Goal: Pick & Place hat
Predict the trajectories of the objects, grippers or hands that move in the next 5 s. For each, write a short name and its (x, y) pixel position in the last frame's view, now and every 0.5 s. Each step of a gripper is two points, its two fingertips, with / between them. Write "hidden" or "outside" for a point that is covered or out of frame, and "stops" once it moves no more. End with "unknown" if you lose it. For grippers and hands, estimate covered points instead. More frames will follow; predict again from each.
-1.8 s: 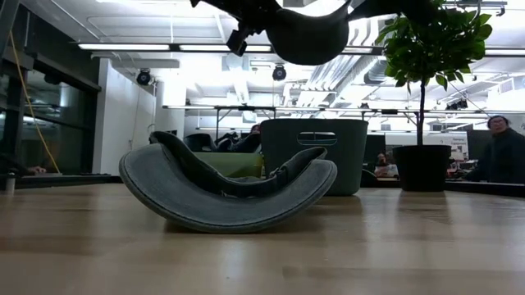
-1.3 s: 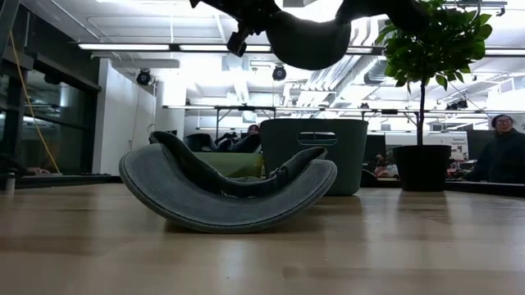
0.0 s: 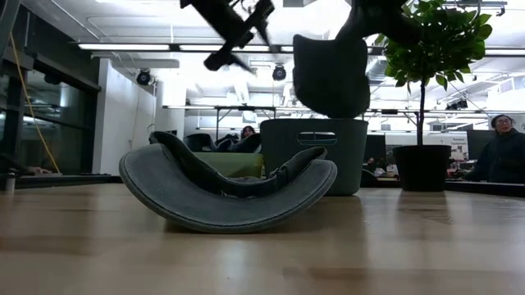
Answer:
dark green cap: (331, 75) (307, 87) (296, 120) (303, 137) (310, 155) hidden hidden hidden hidden hidden hidden
robot's left gripper: (260, 73)/(278, 55) (230, 89)/(248, 77) (233, 114)/(247, 99) (239, 103)/(247, 82) (249, 89)/(255, 67) (252, 86)/(257, 63) (245, 74)/(252, 51) (227, 55)/(241, 30) (193, 57)/(220, 30) (153, 103)/(196, 80) (141, 156)/(191, 139)
robot's right gripper: (335, 45)/(335, 44) (327, 53)/(327, 53) (309, 86)/(309, 86) (318, 122)/(318, 122) (327, 128)/(322, 125) (336, 117)/(326, 113) (355, 48)/(346, 49) outside/(375, 14) (395, 7)/(388, 28) (393, 18)/(386, 36) (397, 25)/(389, 42)

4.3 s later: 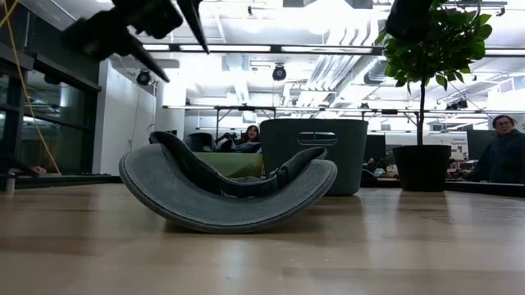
gray-brown baseball cap: (227, 188) (227, 188) (228, 187) (235, 188) (253, 169) (275, 117) (291, 41) (306, 19) (316, 13) (322, 8) (323, 4)
robot's left gripper: (168, 80)/(204, 54) (140, 139)/(187, 121) (158, 161)/(206, 143) (174, 157)/(191, 151) (190, 151)/(192, 150) (212, 81)/(214, 80) (239, 4)/(240, 3) (267, 1)/outside outside outside outside
robot's right gripper: (395, 10)/(387, 30) (396, 21)/(388, 38) (398, 26)/(390, 42) (403, 33)/(395, 48) (409, 29)/(397, 44) outside/(417, 16) outside outside outside outside outside

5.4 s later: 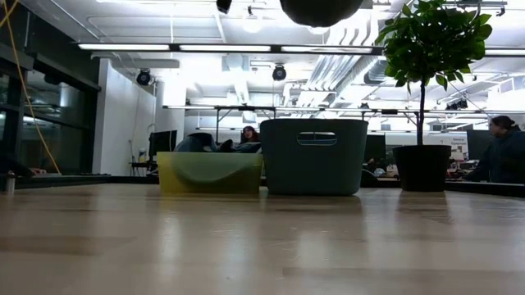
gray-brown baseball cap: (322, 1) (325, 2) (329, 22) (337, 38) (332, 55) (319, 74) (307, 85) (293, 97) (292, 103) (297, 111) (301, 133)
robot's left gripper: outside outside outside (276, 6)/outside (232, 37)/(250, 18) (225, 53)/(243, 33) (237, 62)/(246, 32) (216, 56)/(211, 23) (177, 53)/(166, 21) (173, 61)/(162, 30) (171, 56)/(159, 26)
robot's right gripper: outside outside outside outside outside (333, 34)/(333, 34) (320, 43)/(320, 43) (300, 52)/(300, 52) (297, 67)/(297, 67) (301, 72)/(300, 72) (306, 98)/(306, 98)

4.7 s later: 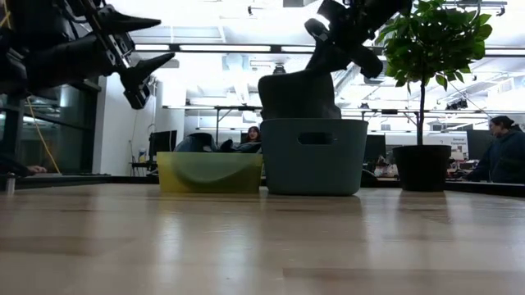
gray-brown baseball cap: (299, 115) (302, 146) (317, 156) (320, 158) stops
robot's left gripper: (172, 57)/(159, 26) (167, 40)/(151, 10) (161, 28)/outside (161, 27)/outside (162, 32)/(144, 0) (164, 51)/(150, 18) (156, 26)/outside (154, 17)/outside outside (140, 1)/outside (143, 25)/outside
robot's right gripper: (303, 77)/(303, 77) (308, 110)/(308, 110) (326, 138)/(322, 135) (325, 127)/(317, 118) (354, 110)/(346, 101) (379, 50)/(373, 52) (421, 63)/(413, 75) (427, 58)/(421, 69) (424, 49)/(415, 62) stops

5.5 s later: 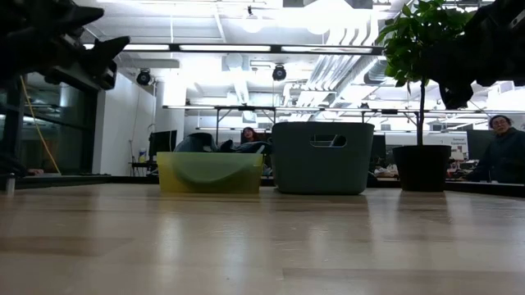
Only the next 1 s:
robot's left gripper: (130, 44)/(107, 18) (130, 73)/(108, 49) (132, 75)/(112, 52)

